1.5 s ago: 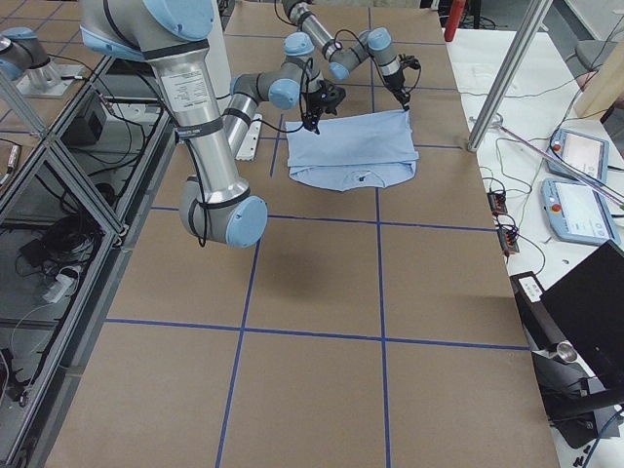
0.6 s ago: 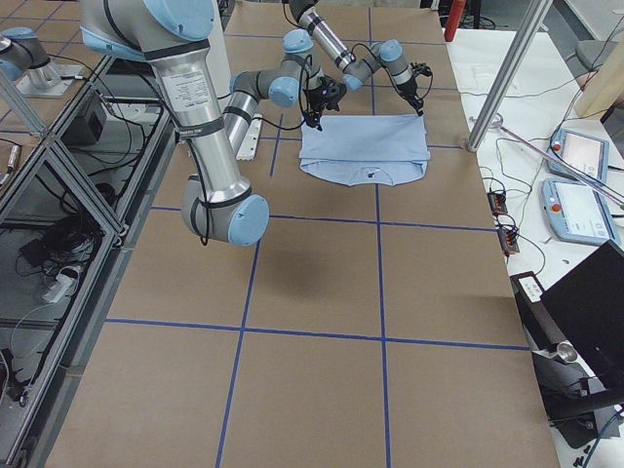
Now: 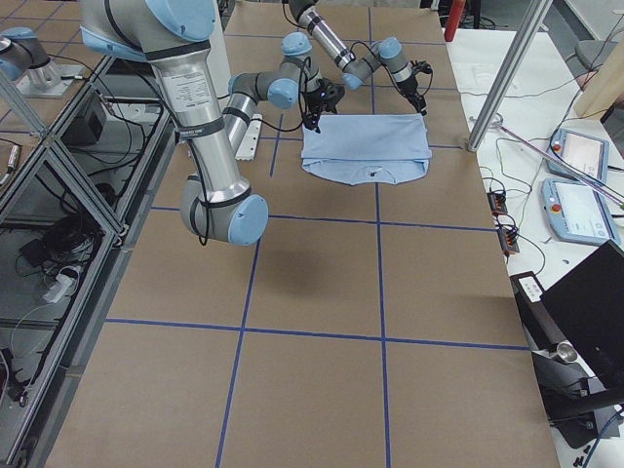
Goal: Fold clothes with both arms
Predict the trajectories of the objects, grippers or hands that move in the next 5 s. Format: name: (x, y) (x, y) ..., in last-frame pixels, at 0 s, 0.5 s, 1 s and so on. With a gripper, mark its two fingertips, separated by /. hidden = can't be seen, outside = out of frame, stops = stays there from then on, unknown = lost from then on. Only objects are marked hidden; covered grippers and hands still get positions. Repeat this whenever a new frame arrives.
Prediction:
robot's left gripper: (419, 110)/(424, 113) (399, 99)/(403, 101) stops
robot's right gripper: (331, 116)/(317, 134) (321, 128)/(315, 144) (308, 141)/(310, 149) (306, 144)/(309, 151) (307, 146)/(311, 153) (307, 148)/(311, 154) (310, 152)/(310, 152) (312, 157)/(312, 157) (309, 165)/(309, 165) (309, 166)/(309, 166) (305, 167)/(306, 170)

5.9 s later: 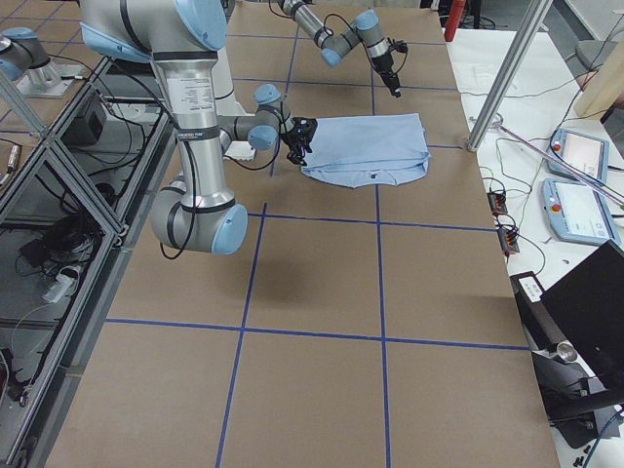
robot's left gripper: (395, 96)/(399, 98) (395, 96)/(398, 98) (395, 95)/(398, 97) (394, 95)/(398, 97) (394, 95)/(398, 97) (394, 95)/(398, 97) (393, 94)/(397, 96) (340, 104)/(345, 104) (294, 117)/(300, 120) stops
robot's right gripper: (313, 156)/(308, 168) (322, 159)/(314, 173) (322, 161)/(312, 176) (319, 162)/(309, 176) (318, 163)/(309, 177) (315, 169)/(313, 171) (314, 165)/(314, 165) (310, 158)/(309, 158) (304, 156)/(303, 157) stops

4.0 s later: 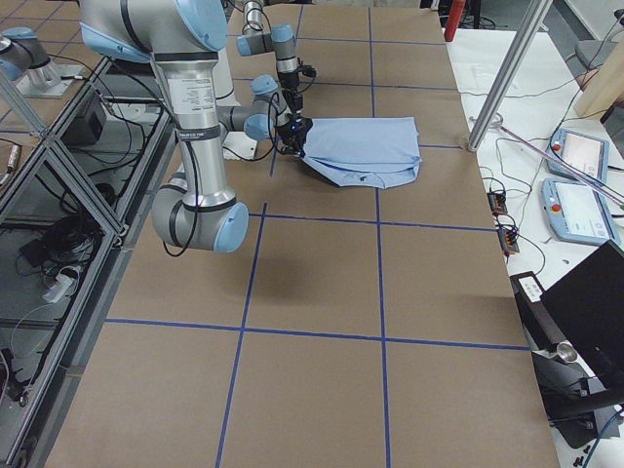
light blue T-shirt: (358, 151) (357, 151) (357, 151) (357, 151) (357, 151) (357, 151) (351, 149) (345, 148) (346, 148) (353, 150) (359, 151)
robot's left gripper: (295, 117)/(300, 120) (288, 119)/(293, 123) (293, 117)/(298, 121) (292, 118)/(297, 122) (292, 119)/(296, 123) (293, 121)/(295, 123) (294, 120)/(294, 120) (291, 107)/(292, 107) (298, 90)/(298, 90) (335, 87)/(335, 87) (359, 97)/(360, 97)
robot's right gripper: (304, 156)/(303, 157) (302, 157)/(302, 157) (302, 158)/(301, 158) (302, 157)/(301, 158) (301, 158)/(301, 158) (301, 158)/(301, 158) (301, 158)/(301, 158) (290, 150)/(289, 150) (292, 135)/(291, 135) (320, 138)/(320, 138) (349, 150)/(349, 150)

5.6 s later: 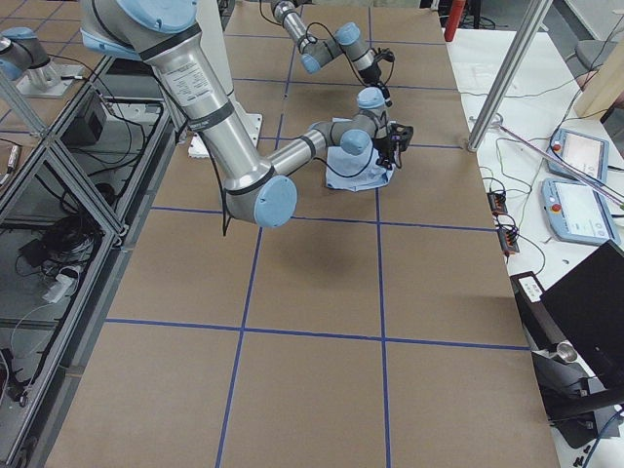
robot's left gripper: (391, 104)/(394, 106) (394, 94)/(400, 101) (387, 67)/(386, 75) (395, 22)/(389, 32) outside/(381, 1) outside outside outside outside outside outside
robot's right gripper: (398, 163)/(395, 170) (412, 158)/(406, 178) (411, 198)/(409, 221) (412, 245)/(415, 275) (400, 275)/(406, 308) (374, 292)/(376, 327) (336, 302)/(335, 337) (330, 288)/(330, 321) (331, 285)/(331, 318) (333, 282)/(333, 315) (339, 277)/(340, 309)

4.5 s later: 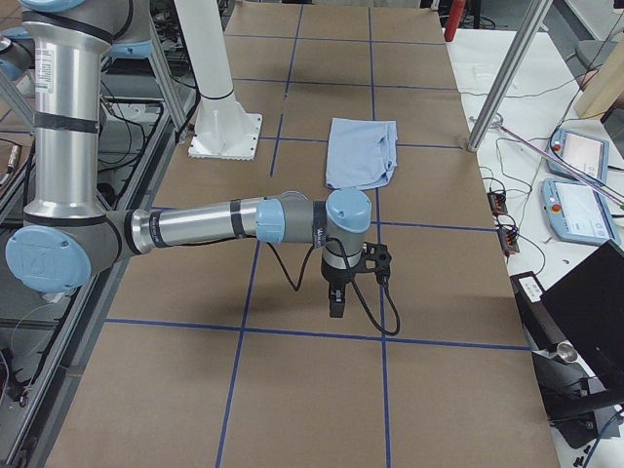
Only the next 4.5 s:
robot's right gripper: (334, 282)/(334, 314) (339, 276)/(340, 309) (339, 267)/(340, 299) (339, 267)/(340, 299) (337, 269)/(338, 301) stops

